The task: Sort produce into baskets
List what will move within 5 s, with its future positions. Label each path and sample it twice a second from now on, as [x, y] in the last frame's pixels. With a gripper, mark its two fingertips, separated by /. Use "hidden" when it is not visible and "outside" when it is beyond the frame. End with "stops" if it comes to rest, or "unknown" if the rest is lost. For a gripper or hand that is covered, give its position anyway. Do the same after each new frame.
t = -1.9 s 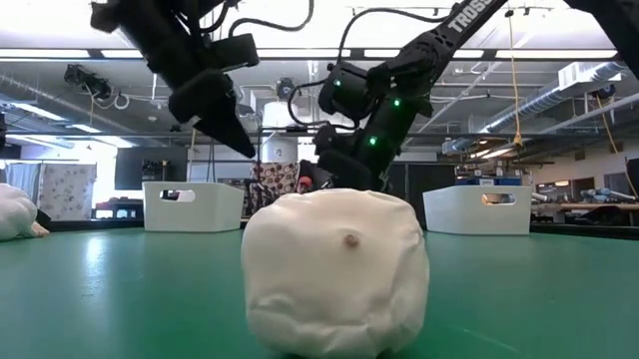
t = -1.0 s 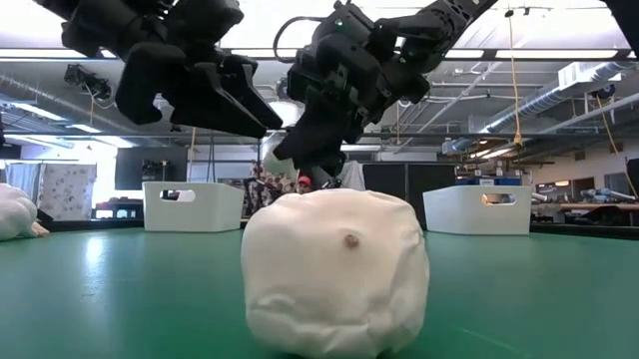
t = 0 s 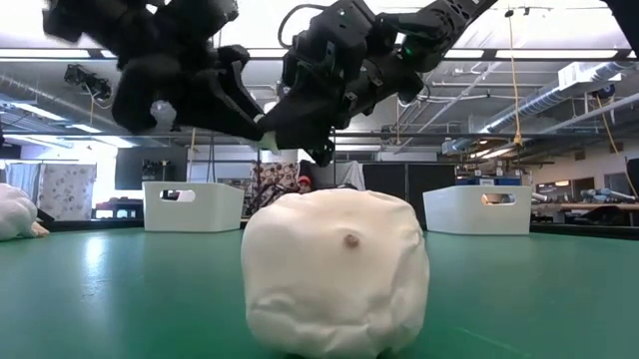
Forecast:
small white garlic bulb: [268, 132] [108, 95] hidden hidden hidden hidden hidden hidden hidden hidden hidden
robot's left gripper: [272, 129]/[265, 136] [113, 110]/[103, 104] outside outside outside outside outside [21, 143]/[15, 153] [23, 187]/[20, 193] [37, 179]/[34, 183] [146, 162]/[146, 159]
robot's right gripper: [262, 125]/[262, 142] [269, 167]/[280, 181] [271, 167]/[280, 182] [261, 162]/[274, 174] [207, 154]/[224, 160] [148, 192]/[174, 196] [114, 203]/[144, 207] [124, 214]/[154, 220] [125, 217]/[153, 224] [130, 222]/[157, 229] [274, 171]/[280, 174]

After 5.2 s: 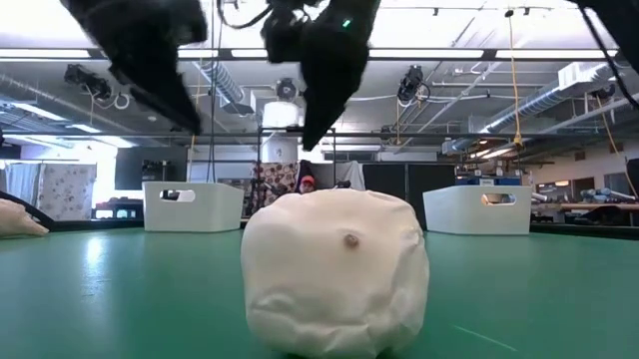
pale garlic bulb: hidden hidden hidden hidden hidden hidden [543, 153] [431, 84] [390, 52] [376, 36] [378, 40]
robot's left gripper: [201, 135]/[199, 126] [297, 110]/[298, 103] [366, 130]/[368, 121] [374, 136]/[375, 128] [369, 148]/[369, 143] [367, 153]/[367, 147] [373, 135]/[375, 131] [386, 85]/[384, 89] [387, 32]/[389, 47] [384, 36]/[389, 53] [385, 31]/[389, 37]
robot's right gripper: [307, 145]/[308, 150] [448, 119]/[439, 131] outside/[637, 142] outside outside outside [610, 190]/[605, 189] [410, 71]/[412, 85] [375, 57]/[378, 74] [369, 33]/[371, 54] [370, 41]/[373, 64]

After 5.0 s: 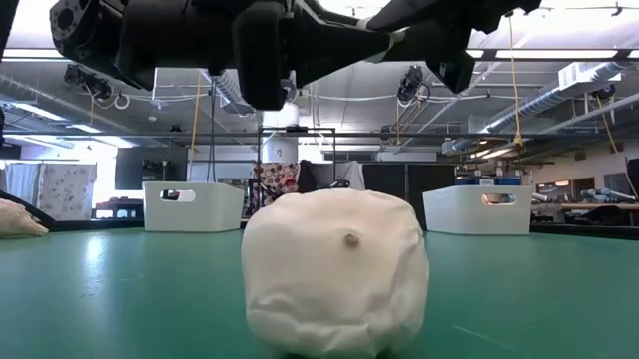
pale garlic bulb: [378, 39] [366, 53] [260, 42] [146, 38] hidden hidden hidden hidden hidden hidden hidden
robot's left gripper: [385, 29]/[389, 37] [375, 53]/[384, 49] [281, 53]/[279, 43] [85, 67]/[69, 36] outside outside outside outside outside outside outside
robot's right gripper: [370, 40]/[373, 62] [385, 23]/[390, 55] [481, 119]/[487, 132] [512, 151]/[506, 152] [524, 173]/[517, 168] [531, 173]/[522, 167] [601, 187]/[580, 190] outside outside outside outside

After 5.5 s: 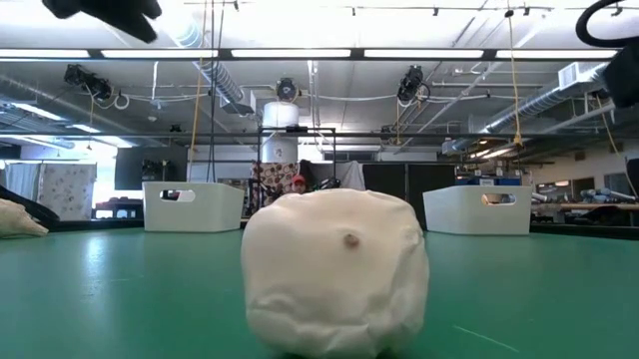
garlic bulb with brown roots: hidden [601, 226] [510, 225] [493, 227] [473, 211] [448, 168] [422, 126] [409, 99] [416, 88] [419, 74] [414, 71]
robot's left gripper: [157, 43]/[163, 21] [202, 102]/[217, 98] [308, 102]/[327, 89] [313, 101]/[334, 84] [327, 97]/[354, 77] [336, 117]/[366, 102] [350, 114]/[380, 91] [384, 91]/[424, 50] [390, 98]/[429, 60] [395, 92]/[433, 57] [413, 90]/[445, 57]
robot's right gripper: outside outside [511, 141]/[509, 143] [556, 124]/[509, 146] [521, 132]/[474, 159] [500, 235]/[459, 236] [417, 139]/[406, 148] [394, 109]/[389, 104] [402, 106]/[400, 93] [409, 89]/[411, 75] [407, 82]/[408, 69]

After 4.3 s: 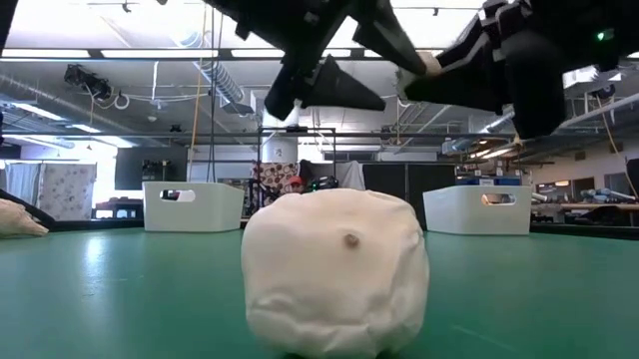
tan garlic bulb: [14, 219] [14, 219] [14, 219] [14, 219] [14, 219] [14, 219] [14, 219] [14, 219] [14, 219] [26, 219] [56, 219]
garlic bulb with brown roots: [420, 76] [416, 72] [387, 74] [263, 94] hidden hidden hidden hidden hidden hidden hidden
robot's left gripper: [387, 106]/[425, 72] [407, 82]/[444, 44] [411, 80]/[431, 57] [299, 97]/[312, 83] [104, 102]/[105, 90] outside outside outside [19, 173]/[6, 187] [28, 182]/[18, 193] [6, 200]/outside
robot's right gripper: [407, 94]/[410, 81] [408, 86]/[409, 73] [405, 78]/[405, 69] [406, 17]/[407, 28] [400, 129]/[398, 137] [390, 192]/[385, 194] [356, 159]/[356, 165] [334, 155]/[337, 162] [337, 161]/[337, 166] [329, 154]/[330, 160] [323, 147]/[322, 155]

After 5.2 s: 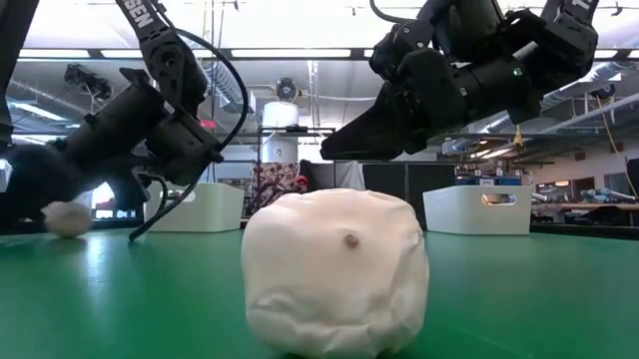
large white garlic bulb: hidden hidden hidden hidden hidden hidden [16, 210] [31, 213] [30, 215] [24, 215] [53, 172]
tan garlic bulb: [68, 219] [96, 220] stops
robot's left gripper: [16, 217]/outside [43, 218]/[27, 225] outside outside outside outside [110, 146]/[107, 147] [76, 174]/[71, 175] [41, 208]/[29, 196] [15, 232]/outside [38, 201]/[27, 192]
robot's right gripper: [323, 148]/[322, 155] [325, 149]/[322, 155] [335, 171]/[331, 176] [335, 171]/[331, 176] [336, 173]/[332, 177] [336, 173]/[332, 178] [335, 173]/[332, 177] [343, 184]/[338, 187] [343, 184]/[338, 187] [343, 184]/[339, 188] [346, 189]/[341, 193]

